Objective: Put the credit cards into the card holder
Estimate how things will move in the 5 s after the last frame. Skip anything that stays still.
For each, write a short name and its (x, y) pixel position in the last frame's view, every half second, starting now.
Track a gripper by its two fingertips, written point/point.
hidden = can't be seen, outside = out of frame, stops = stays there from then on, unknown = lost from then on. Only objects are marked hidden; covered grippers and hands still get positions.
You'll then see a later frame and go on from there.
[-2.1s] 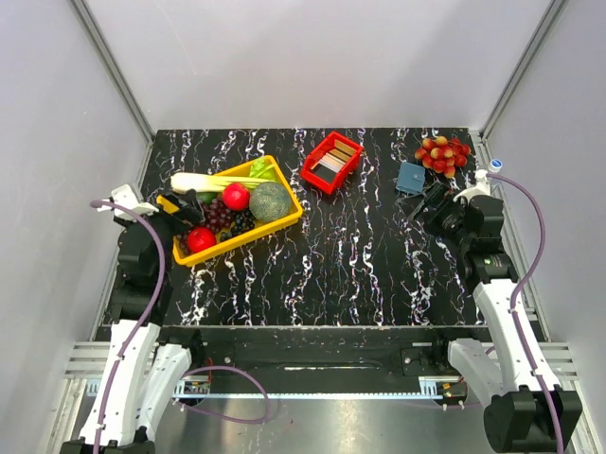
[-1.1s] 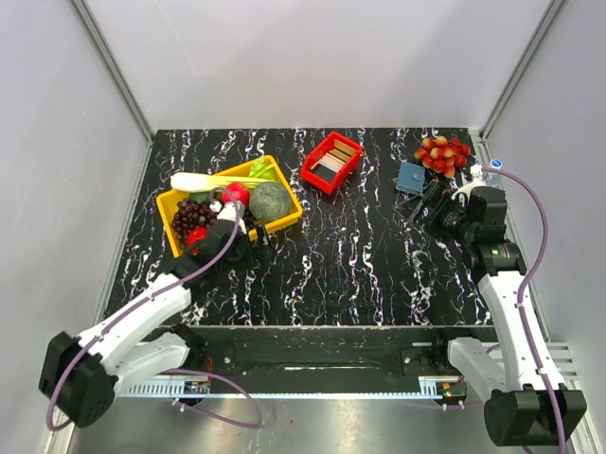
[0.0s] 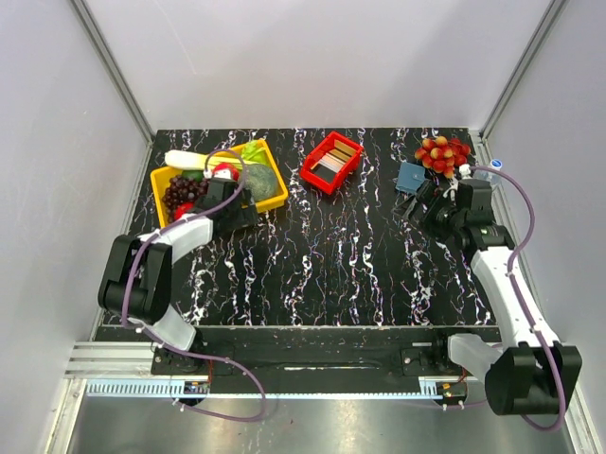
yellow tray of fruit and vegetables: (219, 186) (217, 179) (215, 172) stops
blue card holder: (410, 178) (410, 179) (411, 180) (409, 178) (408, 177) (409, 177) (409, 184) (405, 202) (355, 256) (335, 274) (335, 274)
robot's left gripper: (227, 224)/(254, 217) (229, 200)/(256, 193) (242, 217)/(270, 213) (233, 224)/(263, 221) (233, 230)/(262, 227) (232, 234)/(261, 231) (233, 236)/(262, 233) (235, 237)/(264, 234) (245, 245)/(273, 244) (264, 260)/(292, 261) (301, 274)/(328, 275)
robot's right gripper: (394, 211)/(416, 225) (397, 190)/(419, 206) (405, 176)/(428, 189) (407, 184)/(422, 190) (410, 199)/(410, 199) (396, 187)/(421, 197) (403, 173)/(427, 184) (397, 194)/(419, 203) (335, 259)/(360, 263) (332, 252)/(353, 254) (344, 267)/(355, 267)

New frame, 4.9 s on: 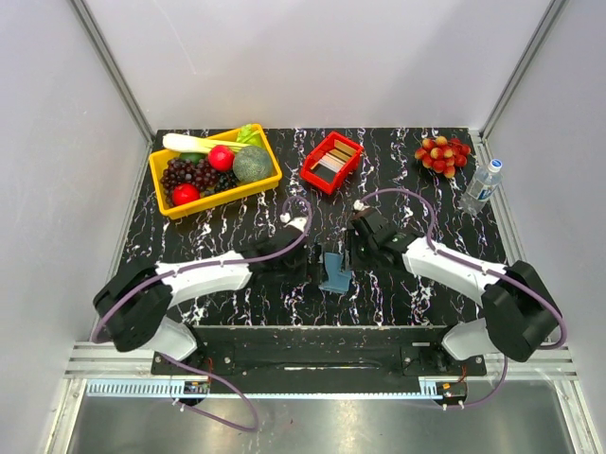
blue card holder: (335, 274) (335, 274) (331, 273) (327, 271) (322, 270) (318, 268) (314, 267) (312, 266) (306, 272) (300, 278) (300, 281)
robot's left gripper: (299, 275)/(326, 277) (309, 278)/(334, 279) (311, 272)/(324, 275) (308, 267)/(317, 270) (307, 266)/(316, 269) (303, 265)/(311, 268) (297, 263)/(306, 266) (298, 265)/(305, 265) (303, 256)/(309, 256) (293, 261)/(302, 260) (276, 266)/(291, 265)
robot's right gripper: (343, 266)/(354, 266) (349, 272)/(359, 272) (340, 267)/(356, 261) (336, 274)/(346, 266) (332, 268)/(338, 262) (325, 268)/(331, 262) (317, 265)/(322, 261) (318, 266)/(322, 264) (306, 283)/(306, 283) (307, 280)/(307, 280) (306, 272)/(310, 273)

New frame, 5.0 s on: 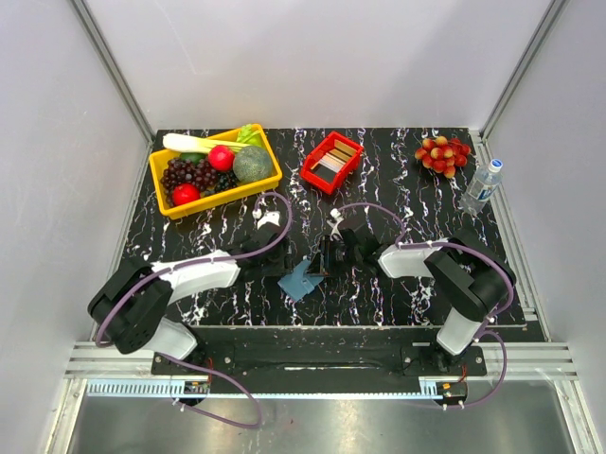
robot's left gripper: (276, 265)/(291, 265) (279, 273)/(296, 275) (284, 277)/(294, 278) (284, 278)/(293, 278) (285, 278)/(293, 278) (285, 278)/(292, 278) (294, 272)/(301, 272) (282, 278)/(295, 278) (262, 281)/(287, 280) (248, 276)/(280, 274) (245, 273)/(276, 272)
robot's right gripper: (306, 272)/(310, 273) (306, 273)/(310, 273) (308, 281)/(312, 281) (305, 284)/(309, 285) (301, 284)/(303, 284) (302, 285)/(302, 285) (304, 290)/(304, 290) (321, 283)/(329, 278) (326, 268)/(335, 268) (341, 172)/(359, 180) (347, 162)/(366, 168)

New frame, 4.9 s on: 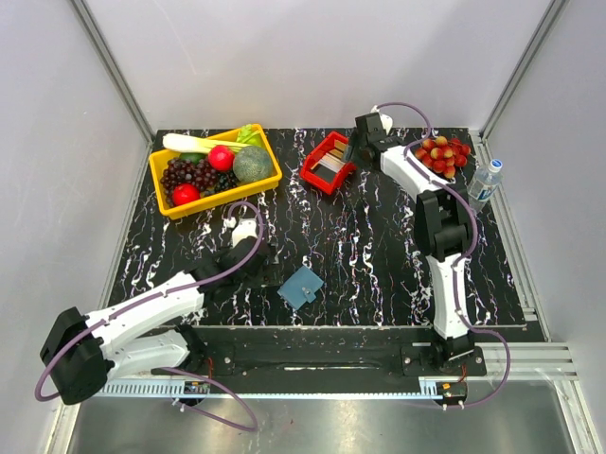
red bin of credit cards: (331, 162) (333, 164) (344, 175) (362, 202) (377, 234) (377, 234) (377, 234) (378, 234) (383, 232) stops
robot's left gripper: (245, 274)/(277, 272) (244, 273)/(275, 271) (244, 273)/(275, 271) (245, 274)/(277, 273) (252, 273)/(283, 273) (267, 267)/(297, 268) (313, 258)/(340, 260) (342, 259)/(364, 258) (353, 254)/(365, 252) (343, 242)/(355, 241) (337, 245)/(354, 244)
robot's right gripper: (347, 161)/(366, 167) (346, 164)/(365, 169) (357, 186)/(375, 191) (376, 224)/(394, 230) (377, 254)/(393, 263) (374, 222)/(390, 224) (375, 223)/(389, 221) (379, 226)/(393, 224) (375, 231)/(390, 230) (365, 239)/(375, 239) (373, 213)/(389, 213)

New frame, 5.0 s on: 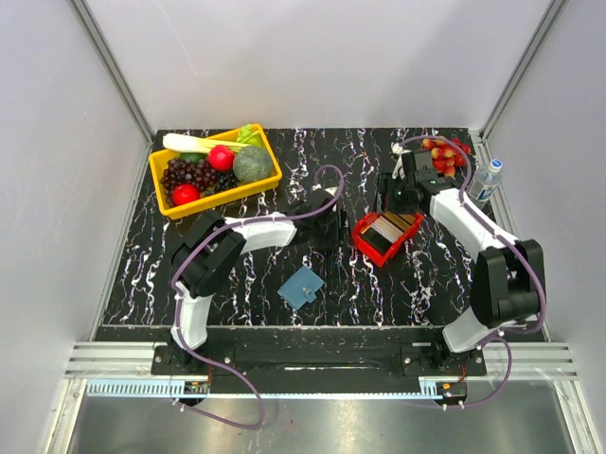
robot's right gripper: (375, 210)/(392, 210) (394, 203)/(414, 205) (390, 214)/(407, 216) (388, 205)/(403, 207) (375, 229)/(389, 229) (376, 230)/(392, 230) (384, 218)/(400, 218) (384, 225)/(401, 224) (380, 227)/(398, 223) (384, 228)/(403, 222) (385, 234)/(404, 227)

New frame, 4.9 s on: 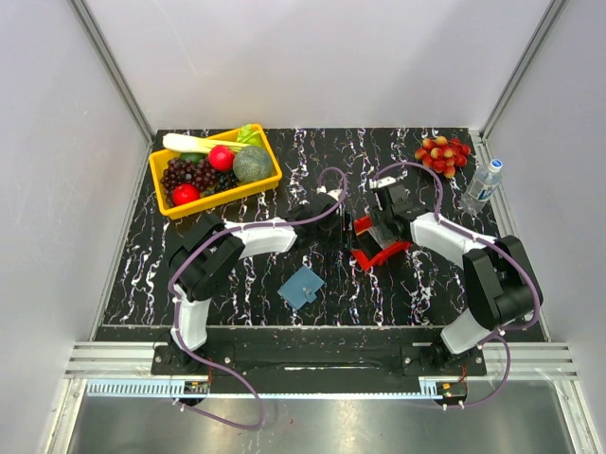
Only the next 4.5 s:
robot's right gripper: (385, 235)/(404, 228) (378, 229)/(395, 224) (379, 225)/(379, 225) (374, 222)/(381, 221) (383, 225)/(394, 223) (368, 231)/(376, 230) (388, 223)/(401, 221) (393, 214)/(416, 210) (401, 229)/(421, 223) (407, 222)/(415, 220)

